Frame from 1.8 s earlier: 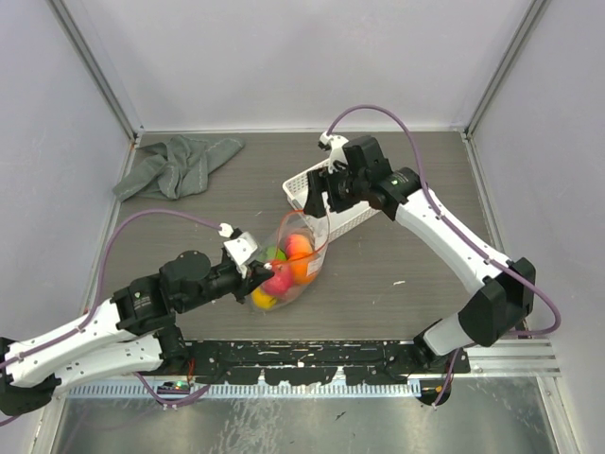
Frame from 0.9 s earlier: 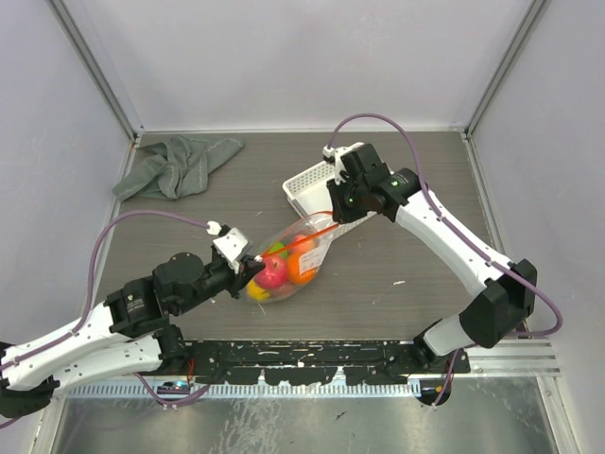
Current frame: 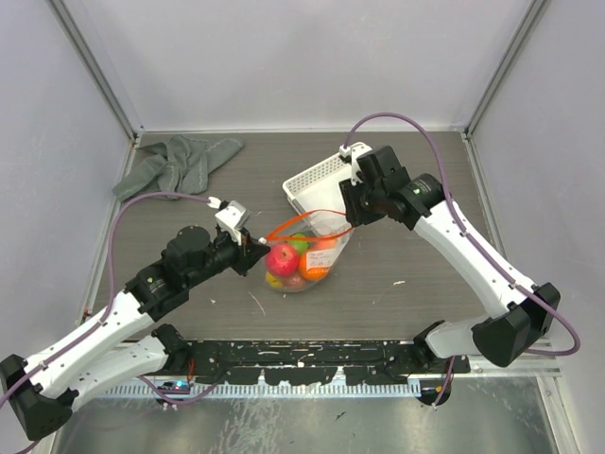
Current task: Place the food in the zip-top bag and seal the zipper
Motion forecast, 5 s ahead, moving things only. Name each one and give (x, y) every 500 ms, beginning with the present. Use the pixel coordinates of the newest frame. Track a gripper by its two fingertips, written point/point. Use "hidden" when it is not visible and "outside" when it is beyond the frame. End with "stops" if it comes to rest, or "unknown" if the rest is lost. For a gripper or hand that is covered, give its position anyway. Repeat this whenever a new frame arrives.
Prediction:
robot's left gripper: (267, 245)/(268, 246) (270, 247)/(272, 248) (274, 249)/(275, 251) (276, 253)/(277, 254) (277, 251)/(279, 254) (275, 251)/(278, 256) (277, 255)/(278, 255) (278, 256)/(278, 256) stops
robot's right gripper: (347, 218)/(359, 214) (304, 233)/(315, 208) (293, 254)/(288, 223) (284, 247)/(280, 231) (287, 242)/(287, 241) (288, 241)/(288, 241) (286, 244)/(284, 233) (278, 253)/(273, 236) (275, 252)/(271, 239) (275, 248)/(274, 244) (275, 248)/(274, 244)

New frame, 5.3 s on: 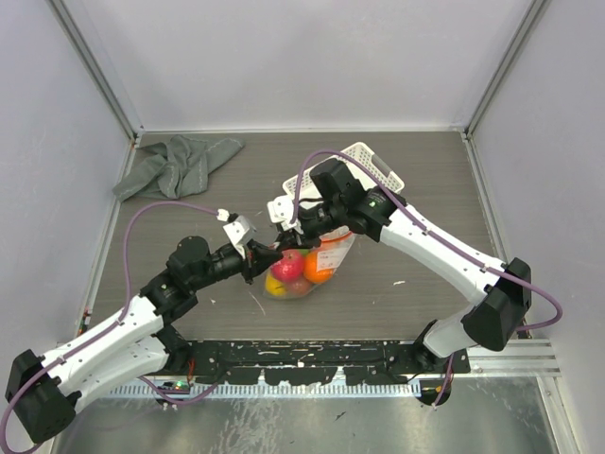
robot's left gripper: (282, 253)/(282, 254) (280, 253)/(280, 253) (279, 251)/(282, 254) (290, 246)/(293, 251) (290, 249)/(291, 250) (284, 246)/(284, 247) (270, 242)/(270, 242) (267, 243)/(276, 252) (279, 235)/(289, 248) (285, 240)/(286, 241) (268, 236)/(269, 236)
robot's right gripper: (277, 249)/(275, 245) (282, 247)/(282, 243) (289, 246)/(289, 242) (291, 250)/(290, 245) (289, 246)/(289, 241) (295, 244)/(295, 239) (299, 240)/(299, 235) (302, 239)/(303, 235) (302, 242)/(302, 238) (302, 243)/(302, 238) (308, 243)/(309, 238)

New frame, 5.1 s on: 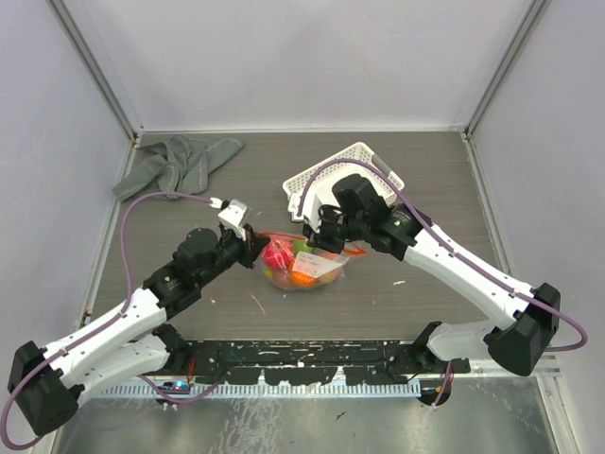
clear zip-top bag of toy fruit: (303, 261) (294, 257) (288, 254) (283, 252) (271, 233) (276, 207) (280, 221) (286, 244) (293, 260) stops
white perforated plastic basket: (342, 190) (342, 190) (342, 190) (342, 190) (343, 190) (356, 180) (362, 175) stops
robot's left gripper: (267, 236)/(268, 236) (253, 233)/(254, 233) (244, 231)/(245, 232) (236, 230)/(237, 230) (226, 204)/(227, 204) (239, 180)/(239, 180) (238, 222)/(239, 222) (231, 276)/(238, 273) (212, 269)/(232, 261) (156, 236)/(190, 232) (144, 238)/(181, 230)
robot's right gripper: (309, 243)/(310, 238) (320, 242)/(321, 238) (329, 241)/(330, 237) (335, 242)/(337, 238) (324, 215)/(326, 211) (331, 170)/(334, 167) (331, 218)/(334, 215) (335, 277)/(338, 274) (348, 248)/(369, 237) (414, 206)/(456, 210) (434, 214)/(476, 223)

